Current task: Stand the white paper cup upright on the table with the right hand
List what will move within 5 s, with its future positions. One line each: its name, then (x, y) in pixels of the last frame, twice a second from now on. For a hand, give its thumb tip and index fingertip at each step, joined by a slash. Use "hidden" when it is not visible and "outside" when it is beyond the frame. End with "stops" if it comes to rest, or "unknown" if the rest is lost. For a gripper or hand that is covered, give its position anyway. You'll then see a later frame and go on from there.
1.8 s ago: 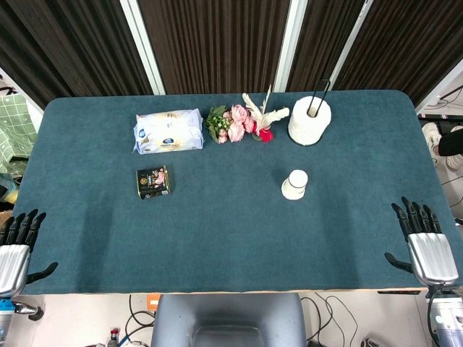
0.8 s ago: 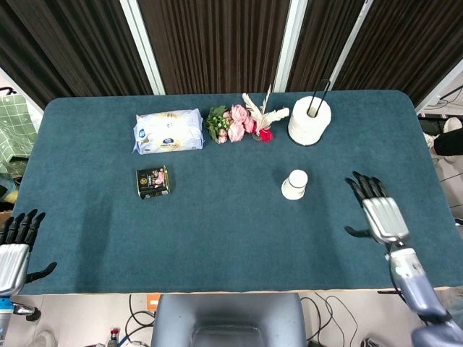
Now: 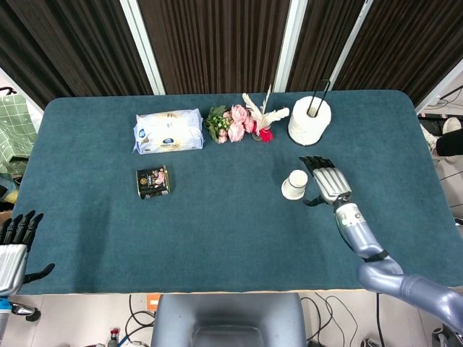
white paper cup: (294, 185) (294, 185) (294, 185) (293, 184) (289, 179) (286, 175) (290, 181) (297, 189) (304, 190) stops
left robot hand: (54, 265)/(43, 214) (55, 265)/(44, 214) (55, 265)/(45, 215) (55, 265)/(44, 215) (56, 266)/(46, 215) (60, 267)/(53, 217) (66, 269)/(60, 219) (71, 271)/(68, 222) (74, 273)/(74, 224) stops
right robot hand: (303, 201)/(300, 158) (300, 196)/(296, 162) (297, 193)/(293, 166) (294, 192)/(291, 167) (291, 187)/(289, 163) (289, 182)/(291, 160) (294, 186)/(297, 165) (301, 194)/(304, 173) (311, 198)/(314, 171) (310, 205)/(311, 167) (310, 205)/(307, 165)

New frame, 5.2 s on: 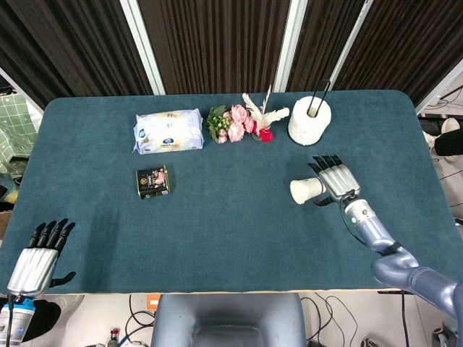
white paper cup: (307, 190) (307, 190) (306, 189) (306, 189) (300, 185) (286, 175) (294, 164) (301, 179) (303, 184) (307, 185) (308, 186)
right robot hand: (313, 202)/(308, 164) (306, 204)/(298, 170) (300, 205)/(292, 175) (302, 203)/(293, 174) (298, 198)/(291, 172) (285, 187)/(283, 159) (295, 172)/(298, 148) (302, 185)/(304, 163) (304, 189)/(307, 169) (308, 194)/(311, 171) (319, 200)/(324, 167)

